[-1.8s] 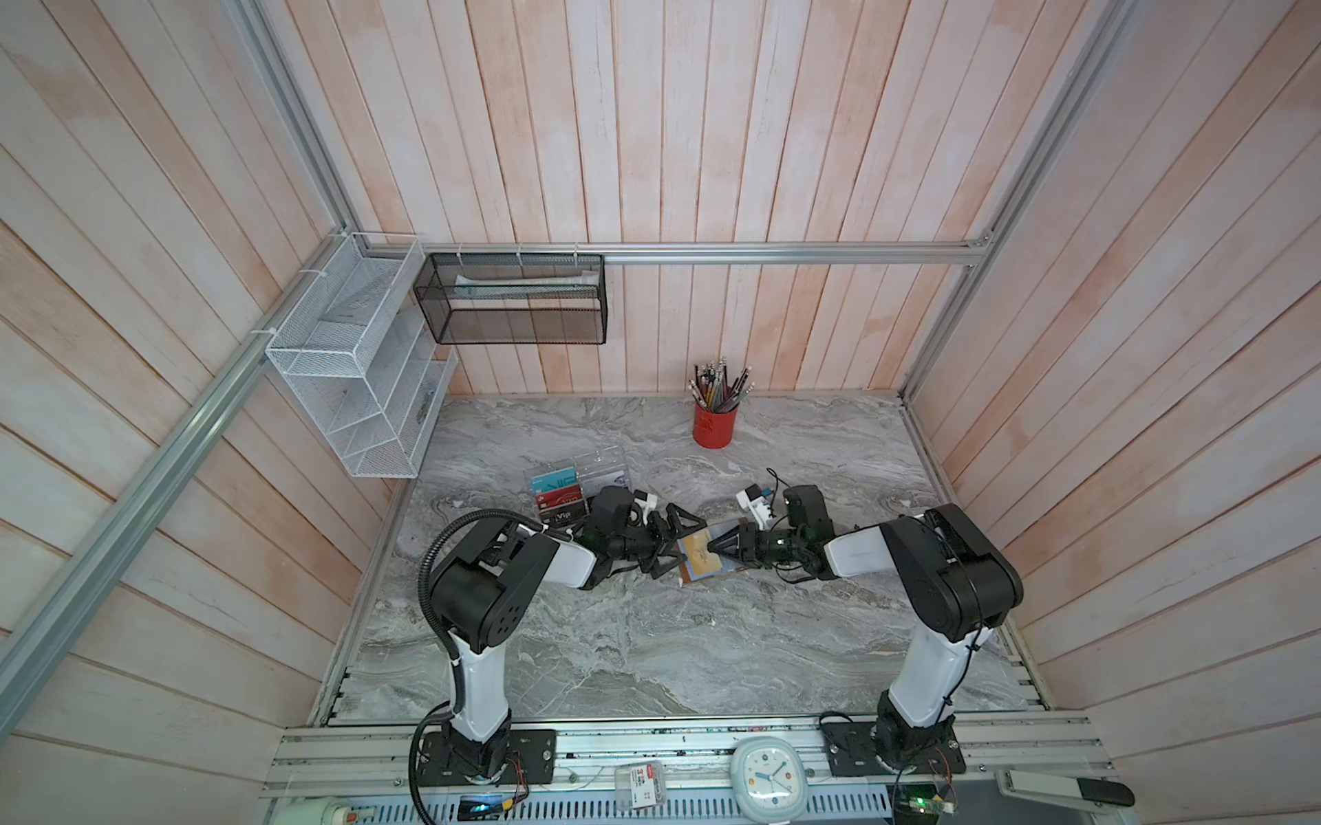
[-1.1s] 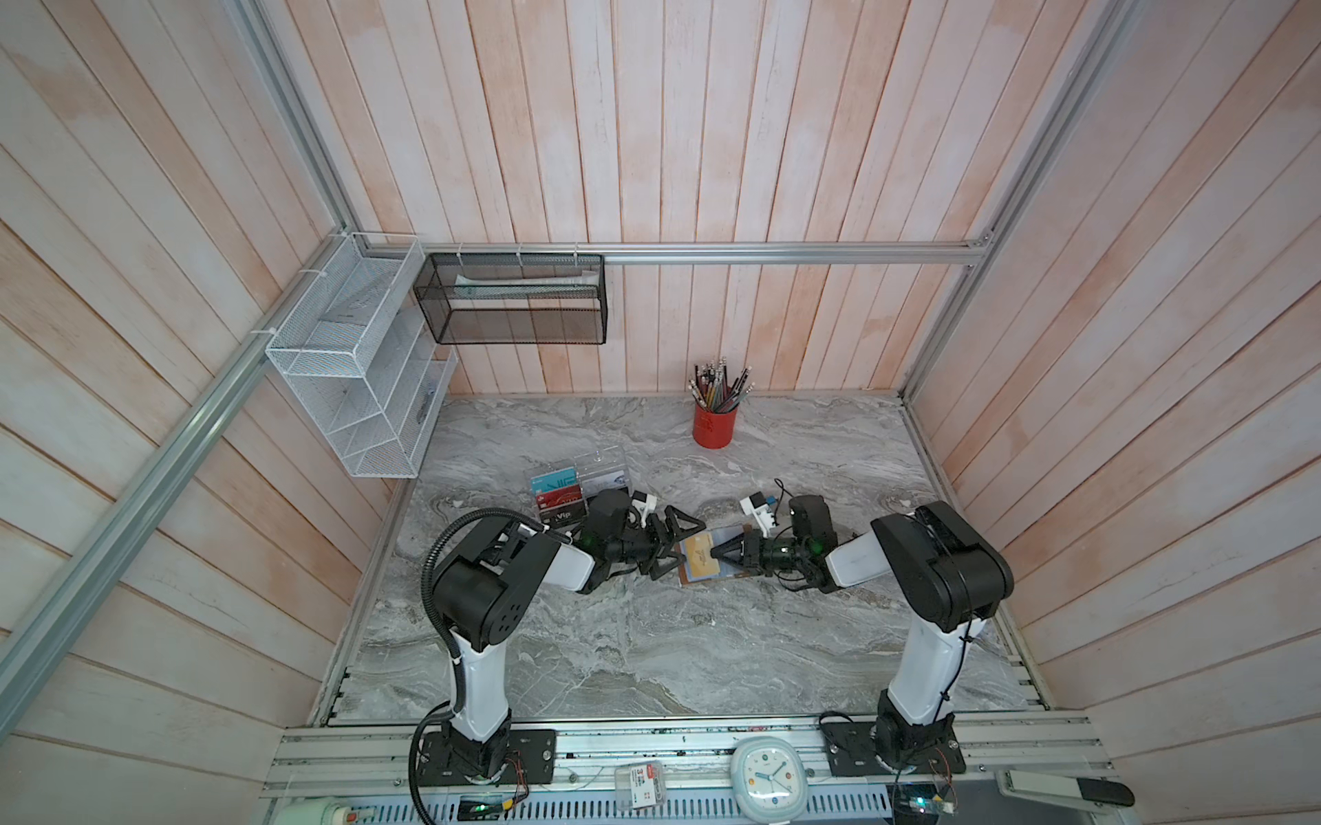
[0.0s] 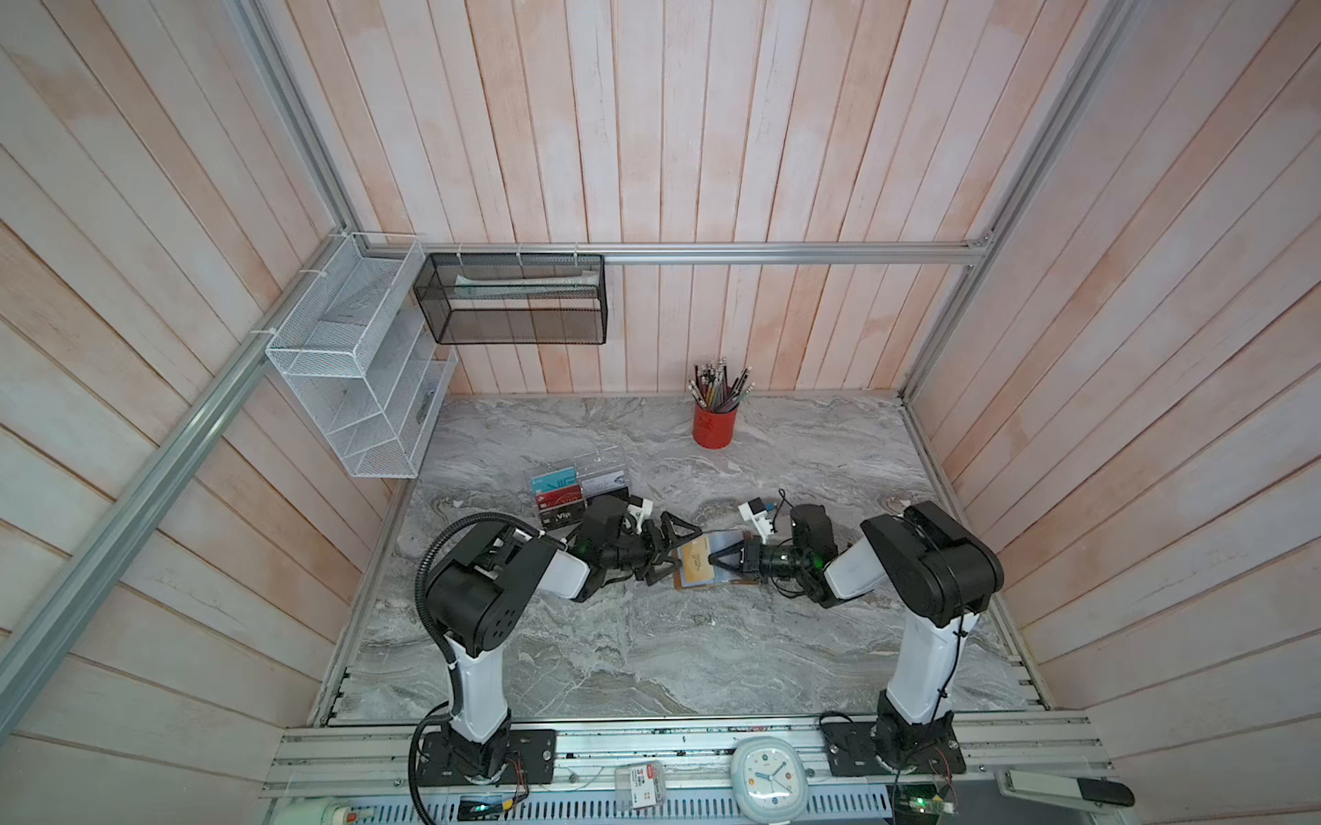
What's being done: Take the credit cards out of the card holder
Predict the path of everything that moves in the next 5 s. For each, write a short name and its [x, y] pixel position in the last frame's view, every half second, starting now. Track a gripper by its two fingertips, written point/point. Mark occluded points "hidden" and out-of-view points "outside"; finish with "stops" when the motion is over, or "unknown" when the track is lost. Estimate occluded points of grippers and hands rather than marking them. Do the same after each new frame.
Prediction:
gold credit card: [694, 561] [697, 560] [701, 559] [704, 559] [704, 559] [706, 559] [712, 559] [719, 556] stops
robot's right gripper: [709, 559]/[709, 560] [714, 559]/[714, 559] [720, 559]/[720, 560] [720, 560]/[720, 560] [720, 560]/[720, 560] [720, 560]/[721, 561] [726, 560]/[727, 560] [733, 553]/[733, 553] [742, 545]/[743, 545] [742, 545]/[743, 545] [732, 537]/[732, 538]

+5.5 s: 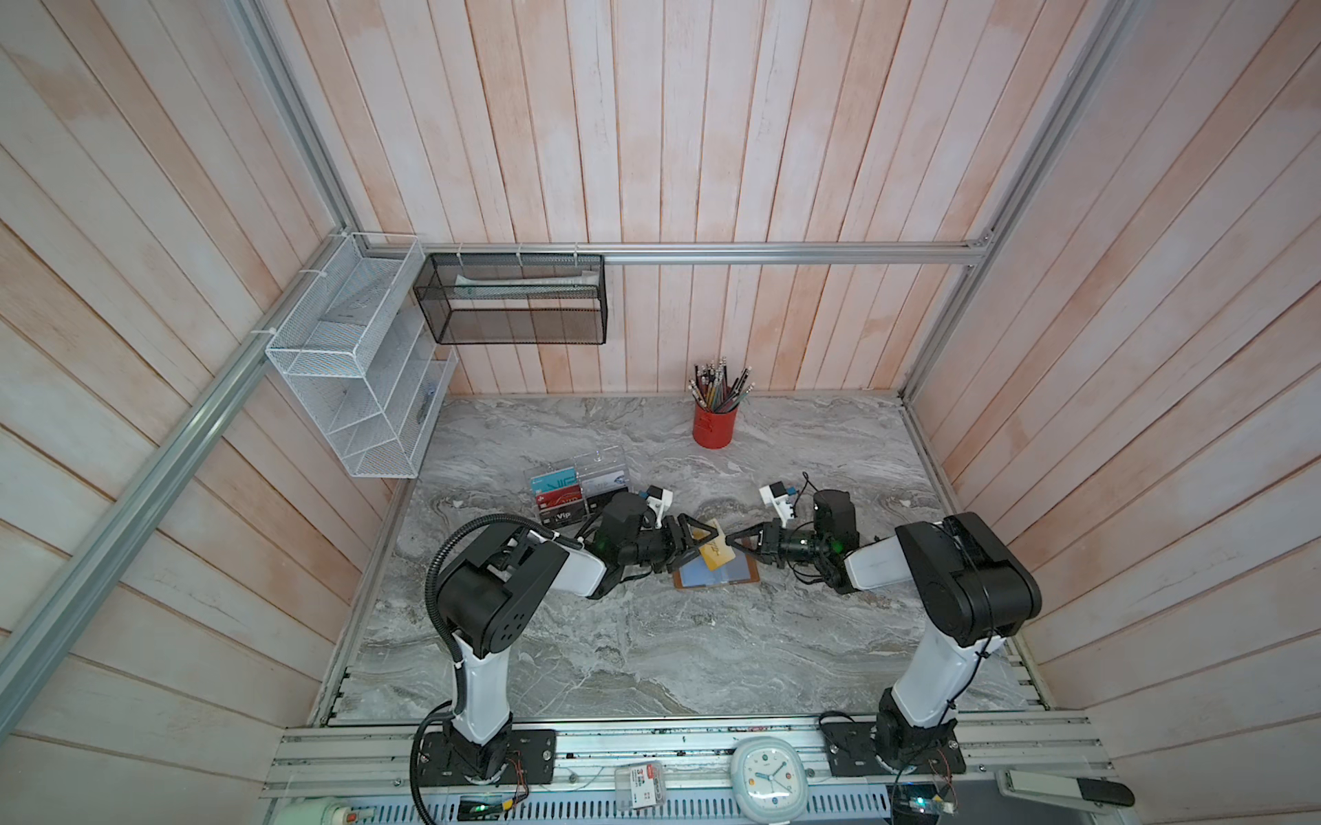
gold credit card: [714, 547] [712, 542] [710, 541] [705, 523] [699, 496] [694, 476] [694, 476] [693, 476] [693, 476] [687, 485] [669, 505]
robot's left gripper: [703, 549]/[718, 533] [706, 548]/[713, 540] [709, 545]/[709, 544] [706, 536]/[706, 535] [693, 487]/[693, 486] [693, 483]/[694, 482] [692, 482]/[693, 482] [693, 484]/[694, 481] [690, 489]/[697, 474] [661, 494]/[685, 462] [625, 505]/[654, 467]
robot's right gripper: [726, 540]/[727, 540] [725, 541]/[725, 541] [724, 541]/[725, 541] [728, 521]/[733, 529] [722, 507]/[729, 519] [722, 478]/[723, 482] [707, 482]/[707, 484] [703, 482]/[703, 482] [702, 485]/[703, 485] [708, 476]/[709, 476] [677, 516]/[678, 515]

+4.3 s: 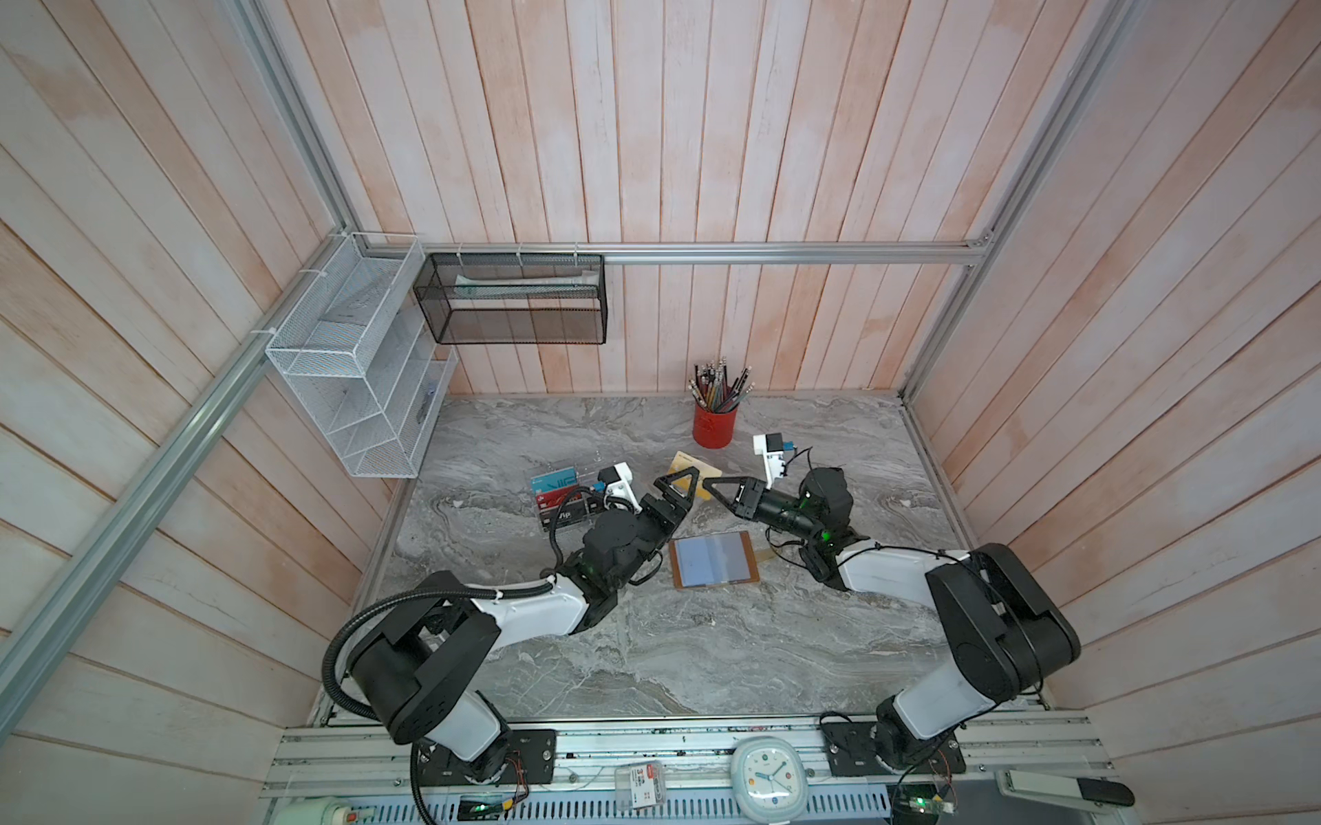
gold credit card: [696, 476] [678, 496] [667, 507] hidden hidden hidden hidden [654, 516] [654, 514] [630, 460] hidden
robot's left gripper: [681, 497]/[696, 471] [620, 495]/[647, 459] [634, 520]/[659, 478] [655, 531]/[670, 493] [664, 526]/[673, 502] [667, 517]/[672, 506] [667, 519]/[671, 511] [666, 524]/[667, 523] [664, 523]/[665, 522] [628, 459]/[628, 458] [605, 442]/[605, 441]
robot's right gripper: [704, 482]/[705, 482] [686, 503]/[686, 502] [677, 515]/[678, 515] [684, 518]/[685, 517] [680, 523]/[680, 522] [679, 525]/[680, 524] [677, 529]/[678, 528] [677, 533]/[677, 532] [671, 538]/[692, 515] [684, 518]/[731, 488] [678, 477]/[722, 462]

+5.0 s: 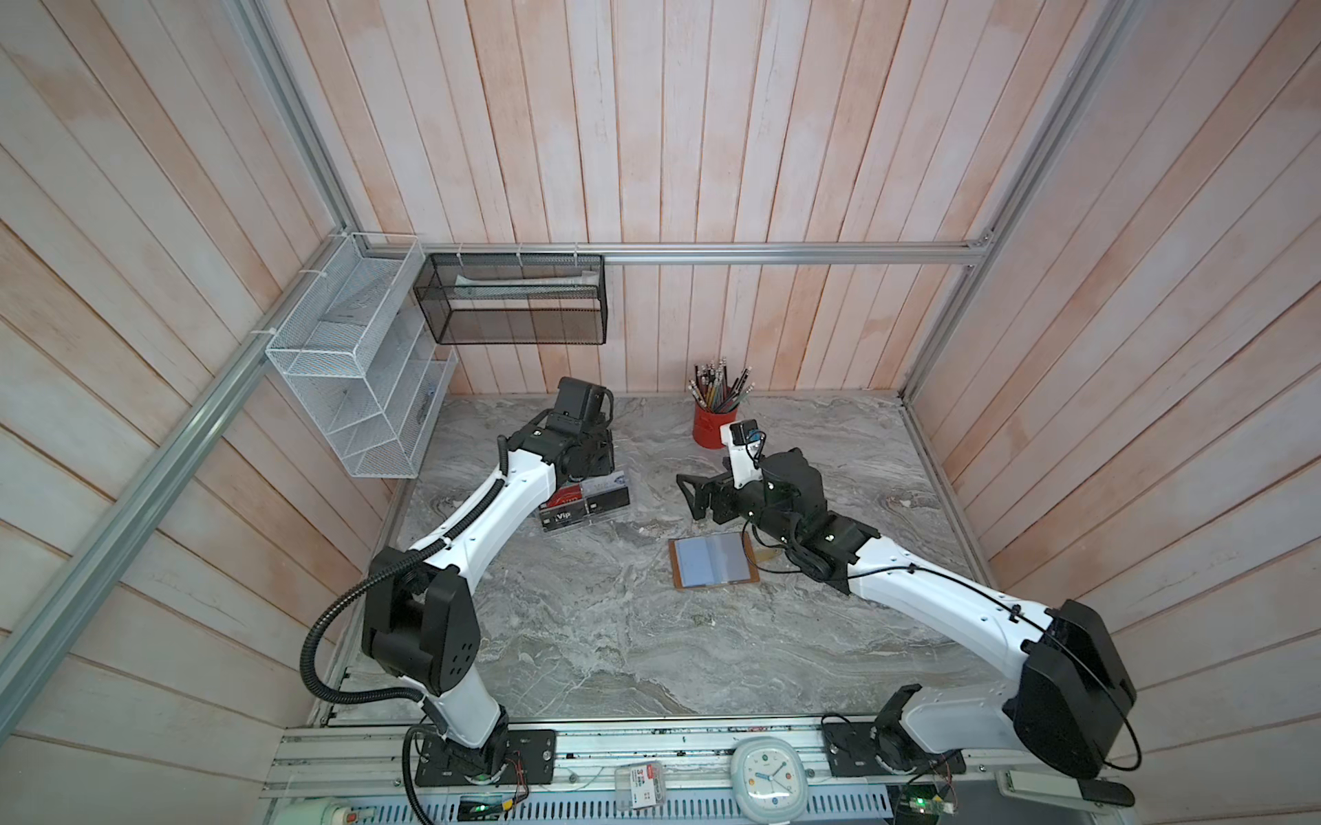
robot's left gripper: [605, 442]/[605, 441] [604, 441]/[604, 440] [603, 453]/[602, 452] [602, 467]/[602, 466] [600, 472]/[600, 471] [600, 471]/[600, 470] [601, 472]/[600, 471] [601, 468]/[601, 467] [598, 465]/[597, 463] [594, 461]/[594, 456] [592, 453]/[591, 447]
robot's right gripper: [678, 477]/[722, 462] [686, 470]/[724, 462] [684, 479]/[720, 470] [683, 483]/[718, 474] [681, 486]/[715, 477] stops

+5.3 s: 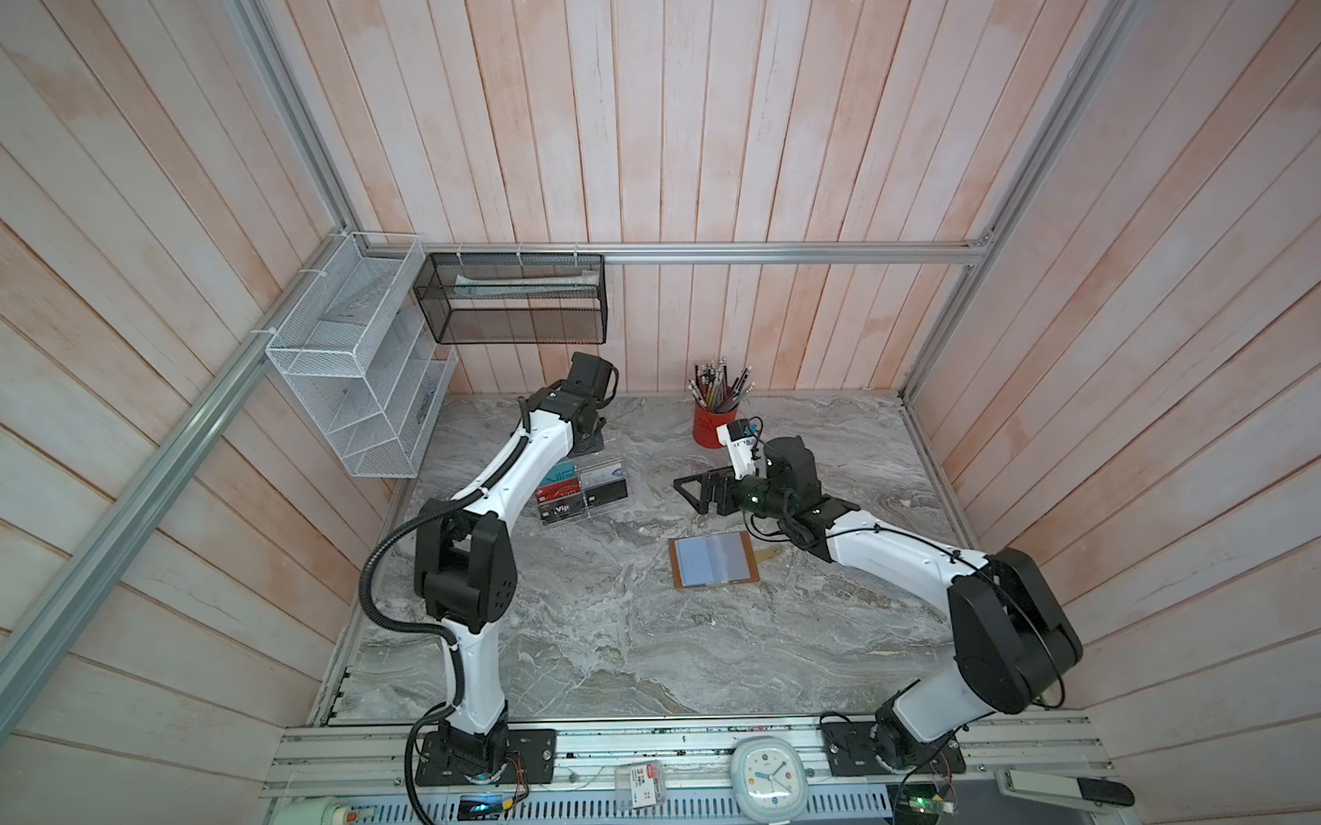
robot's left gripper: [582, 434]/[579, 424] [535, 467]/[534, 413] [529, 494]/[549, 452] [533, 510]/[553, 471] [535, 516]/[553, 477] [533, 513]/[556, 478] [487, 480]/[532, 455] [452, 508]/[500, 483] [452, 511]/[502, 492] [473, 507]/[523, 498] [479, 506]/[529, 499]
robot's right gripper: [675, 483]/[706, 475] [637, 475]/[659, 471] [594, 476]/[614, 472] [584, 465]/[604, 463] [580, 458]/[600, 456] [583, 463]/[604, 462] [674, 431]/[704, 429] [840, 463]/[889, 477] [856, 480]/[909, 493] [856, 507]/[909, 520] [860, 495]/[912, 509]

